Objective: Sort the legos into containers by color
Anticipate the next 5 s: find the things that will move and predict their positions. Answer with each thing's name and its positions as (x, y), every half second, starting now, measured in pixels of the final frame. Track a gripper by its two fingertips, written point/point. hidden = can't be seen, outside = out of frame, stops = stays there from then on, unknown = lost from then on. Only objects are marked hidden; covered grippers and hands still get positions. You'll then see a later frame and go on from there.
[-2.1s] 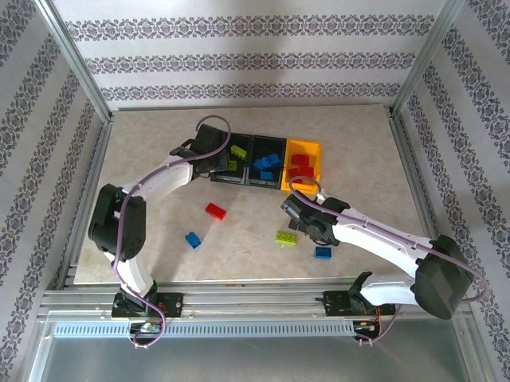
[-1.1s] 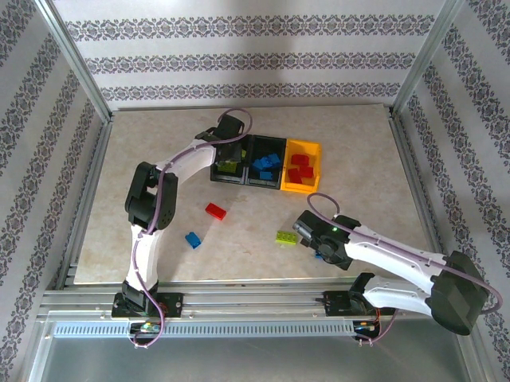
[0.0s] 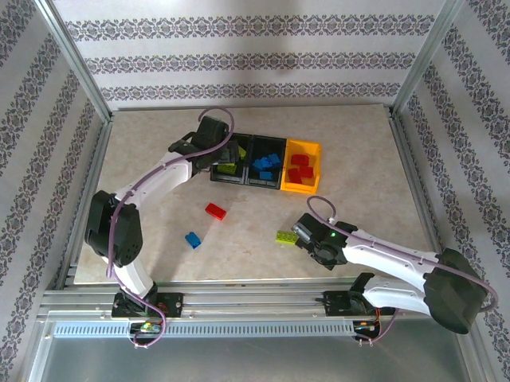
blue lego brick: hidden (320, 251) hidden hidden hidden hidden hidden hidden hidden (261, 153) (261, 153)
robot's left gripper: (208, 152)/(232, 151) (194, 158)/(223, 155) (181, 166)/(207, 157) (158, 177)/(183, 163) (143, 188)/(167, 172) (143, 192)/(167, 176) (144, 192)/(169, 178) (144, 192)/(170, 178) (145, 192)/(170, 178) (144, 193)/(169, 178) (141, 197)/(165, 181)
robot's right gripper: (306, 243)/(325, 257) (309, 240)/(323, 249) (311, 248)/(321, 253) (308, 239)/(315, 242) (280, 191)/(287, 192) (268, 160)/(275, 160) (266, 151)/(273, 150) (264, 151)/(276, 149) (260, 155)/(274, 153) (227, 190)/(244, 183) (215, 211)/(232, 202)

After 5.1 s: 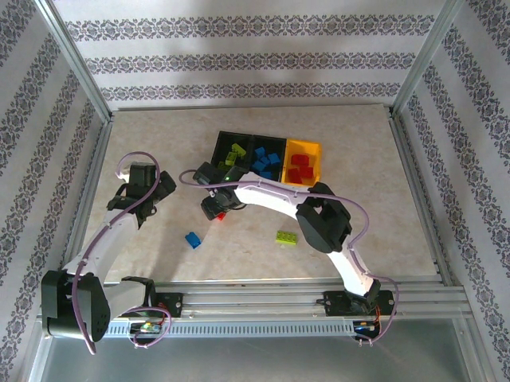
red lego brick: (215, 211) (215, 211) (217, 212) (217, 212) (236, 205) hidden hidden hidden (300, 165) stops
robot's left gripper: (140, 198)/(165, 181) (140, 198)/(165, 181) (141, 199)/(165, 182) (141, 199)/(165, 182) (141, 199)/(165, 183) (143, 199)/(167, 183) (146, 198)/(170, 182) (150, 195)/(175, 182) (175, 188)/(201, 184) (218, 185)/(241, 198) (258, 209)/(269, 235)
robot's right gripper: (213, 212)/(229, 202) (210, 214)/(224, 205) (214, 215)/(223, 209) (216, 213)/(222, 210) (233, 205)/(240, 203) (258, 180)/(266, 179) (297, 168)/(304, 169) (296, 163)/(303, 164) (294, 162)/(306, 163) (297, 158)/(314, 161) (304, 162)/(332, 169)

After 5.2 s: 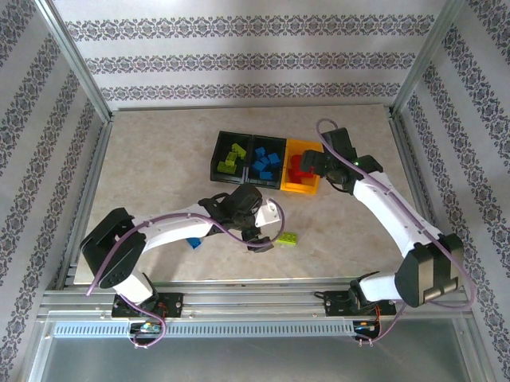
long lime green lego brick: (286, 237) (286, 237) (286, 237) (287, 238) (281, 227) hidden hidden hidden hidden (239, 166) (239, 166)
robot's left gripper: (264, 215)/(271, 242) (280, 223)/(282, 248) (287, 224)/(287, 246) (287, 233)/(288, 245) (283, 229)/(284, 237) (260, 189)/(266, 196) (229, 151)/(237, 153) (226, 150)/(234, 151) (228, 152)/(238, 153) (227, 158)/(239, 158) (184, 157)/(210, 151)
robot's right gripper: (308, 162)/(337, 170) (315, 164)/(343, 174) (321, 166)/(349, 178) (322, 166)/(349, 179) (322, 166)/(349, 178) (321, 167)/(348, 179) (313, 168)/(341, 180) (311, 170)/(338, 180) (310, 170)/(338, 180) (304, 170)/(332, 179) (266, 180)/(296, 179)

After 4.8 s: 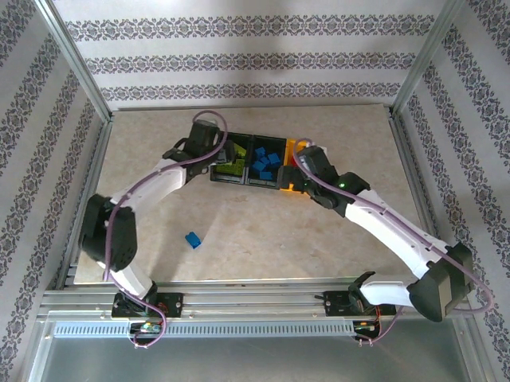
blue lego brick: (193, 240) (193, 240) (193, 240) (193, 240) (193, 240) hidden hidden hidden hidden hidden (272, 166)
robot's left gripper: (210, 151)/(229, 149) (155, 171)/(181, 159) (131, 194)/(153, 177) (127, 201)/(148, 182) (129, 201)/(149, 182) (129, 201)/(150, 182) (131, 200)/(151, 181) (131, 200)/(151, 181) (133, 200)/(153, 181) (141, 197)/(162, 180) (144, 197)/(166, 180)
robot's right gripper: (286, 174)/(316, 177) (229, 196)/(257, 188) (190, 225)/(214, 210) (185, 242)/(203, 227) (188, 247)/(203, 234) (192, 243)/(204, 234) (201, 234)/(208, 230) (217, 216)/(224, 212) (251, 177)/(259, 174) (267, 163)/(275, 161) (267, 165)/(276, 162)

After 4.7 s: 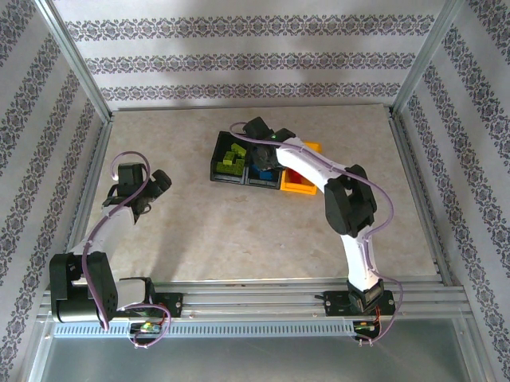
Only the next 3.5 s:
robot's left gripper: (142, 197)/(163, 180) (145, 197)/(167, 180) (148, 196)/(170, 180) (146, 194)/(171, 181) (140, 206)/(167, 196) (140, 196)/(169, 190) (147, 182)/(175, 182) (159, 180)/(185, 184)
robot's right gripper: (267, 162)/(274, 160) (266, 165)/(278, 161) (268, 159)/(282, 155) (293, 164)/(313, 161) (321, 186)/(353, 189) (345, 184)/(375, 195) (347, 183)/(376, 190) (344, 176)/(374, 182)

